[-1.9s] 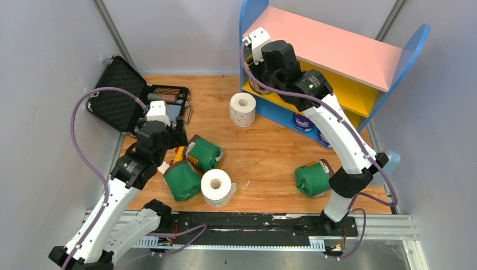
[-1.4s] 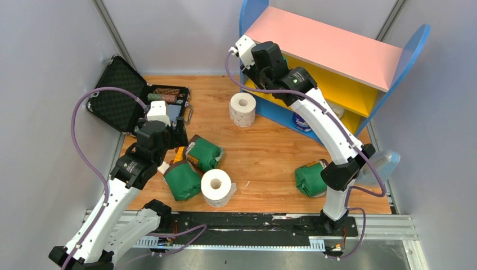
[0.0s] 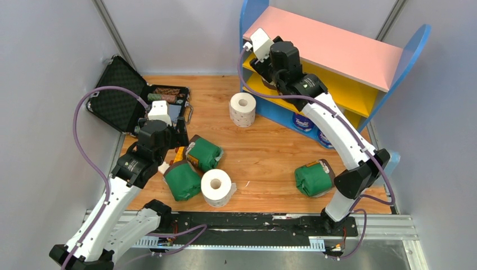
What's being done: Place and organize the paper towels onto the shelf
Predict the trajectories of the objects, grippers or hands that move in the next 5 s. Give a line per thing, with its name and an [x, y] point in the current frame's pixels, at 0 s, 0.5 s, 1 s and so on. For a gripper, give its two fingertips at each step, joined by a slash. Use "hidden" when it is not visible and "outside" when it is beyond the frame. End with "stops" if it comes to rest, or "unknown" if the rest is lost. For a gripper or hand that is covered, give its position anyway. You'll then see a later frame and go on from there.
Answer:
green wrapped paper towel roll: [276, 73] [280, 71] [282, 69] [289, 64] [292, 62] [291, 61] [290, 60] [289, 59] [289, 59] [284, 55] [279, 52]
robot's right gripper: [271, 65]/[285, 53] [274, 64]/[290, 51] [279, 60]/[291, 51] [281, 56]/[291, 48] [283, 52]/[294, 40] [286, 53]/[299, 41] [283, 57]/[303, 46] [287, 69]/[311, 67] [286, 72]/[306, 74] [280, 63]/[298, 63] [270, 57]/[288, 56]

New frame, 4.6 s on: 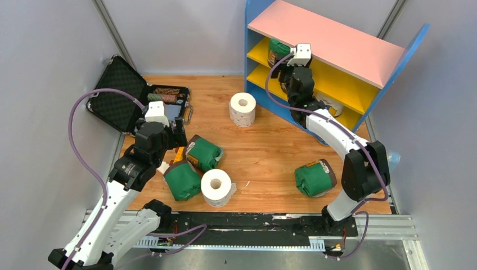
green wrapped paper towel roll: [282, 54] [278, 51] [274, 48] stops
green wrapped paper towel roll: [315, 178] [315, 178] [315, 178] [315, 178] [315, 178] [315, 178] [315, 178] [309, 174] [297, 163] [280, 148] [282, 146]
robot's right gripper: [278, 61]/[295, 61] [268, 55]/[286, 54] [267, 55]/[287, 54] [270, 71]/[294, 71] [286, 127]/[311, 129] [282, 161]/[306, 155] [289, 173]/[312, 171] [302, 172]/[325, 181] [280, 157]/[301, 166] [267, 141]/[289, 142] [266, 155]/[283, 141]

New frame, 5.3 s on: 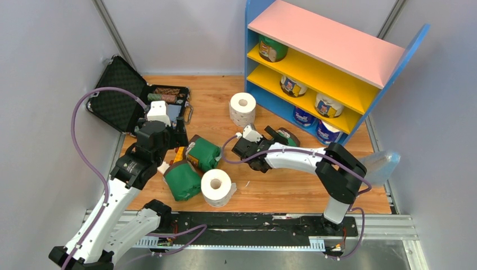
green wrapped paper towel roll: [282, 144] [277, 144] [262, 145] [260, 146] [259, 151] [259, 152] [263, 147] [269, 141] [272, 137] stops
robot's right gripper: [272, 153]/[286, 139] [276, 148]/[282, 142] [265, 139]/[272, 136] [262, 144]/[269, 143] [259, 142]/[274, 140] [248, 152]/[271, 144] [256, 161]/[278, 154] [292, 142]/[315, 143] [264, 138]/[288, 136] [255, 137]/[277, 130] [277, 143]/[298, 136]

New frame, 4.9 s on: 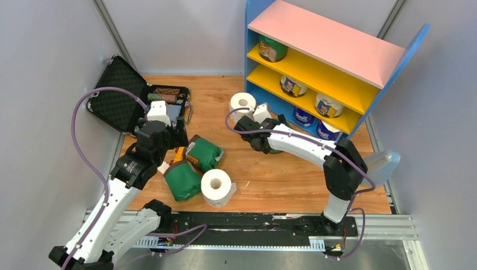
green wrapped paper towel roll: [273, 137] [277, 137] [279, 138] [281, 138] [281, 138] [281, 138] [281, 136] [283, 125] [287, 103] [293, 80] [296, 79]
robot's right gripper: [270, 141]/[291, 135] [292, 138]/[317, 137] [269, 134]/[291, 130] [267, 135]/[284, 131] [267, 137]/[281, 133] [266, 138]/[278, 134] [269, 139]/[276, 136] [273, 132]/[279, 130] [278, 100]/[284, 96] [286, 79]/[292, 75] [289, 75]/[296, 70]

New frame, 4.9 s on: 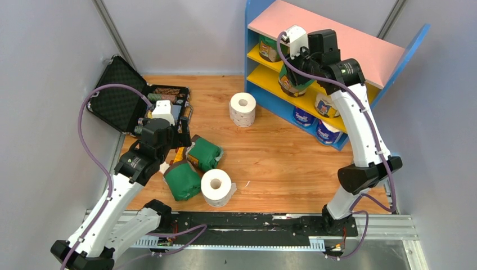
green wrapped paper towel roll: [296, 79] [296, 79] [295, 79] [295, 78] [297, 75] [300, 73] [300, 72] [300, 72] [300, 72] [301, 69] [301, 68]
robot's right gripper: [290, 76]/[296, 72] [289, 72]/[297, 67] [289, 71]/[295, 66] [288, 72]/[293, 67] [294, 60]/[301, 54] [296, 63]/[307, 54] [295, 64]/[308, 54] [292, 66]/[309, 53] [292, 64]/[317, 47] [294, 72]/[323, 65] [291, 79]/[315, 80]

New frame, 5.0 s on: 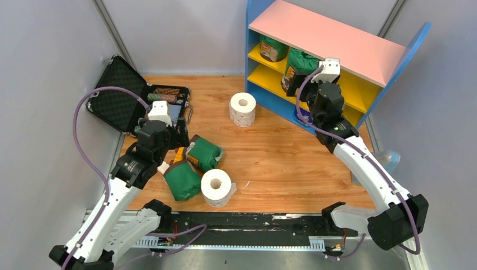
green wrapped paper towel roll: [301, 68] [300, 65] [300, 63] [297, 59] stops
green wrapped paper towel roll: [203, 154] [203, 154] [203, 154] [203, 154] [203, 154] [203, 154] [203, 154] [203, 154] [203, 154] [221, 157] [238, 159]
robot's left gripper: [162, 132]/[186, 130] [162, 132]/[186, 130] [162, 132]/[186, 130] [162, 132]/[186, 130] [161, 132]/[185, 130] [161, 132]/[185, 130] [162, 132]/[186, 130] [175, 139]/[197, 135] [181, 147]/[201, 140] [204, 154]/[220, 145] [223, 155]/[237, 145]
robot's right gripper: [292, 78]/[315, 80] [295, 68]/[314, 70] [297, 63]/[315, 65] [293, 62]/[313, 64] [288, 61]/[309, 61] [290, 67]/[313, 69] [288, 83]/[309, 83] [263, 138]/[277, 131] [243, 157]/[253, 149] [238, 156]/[246, 151] [247, 161]/[257, 158]

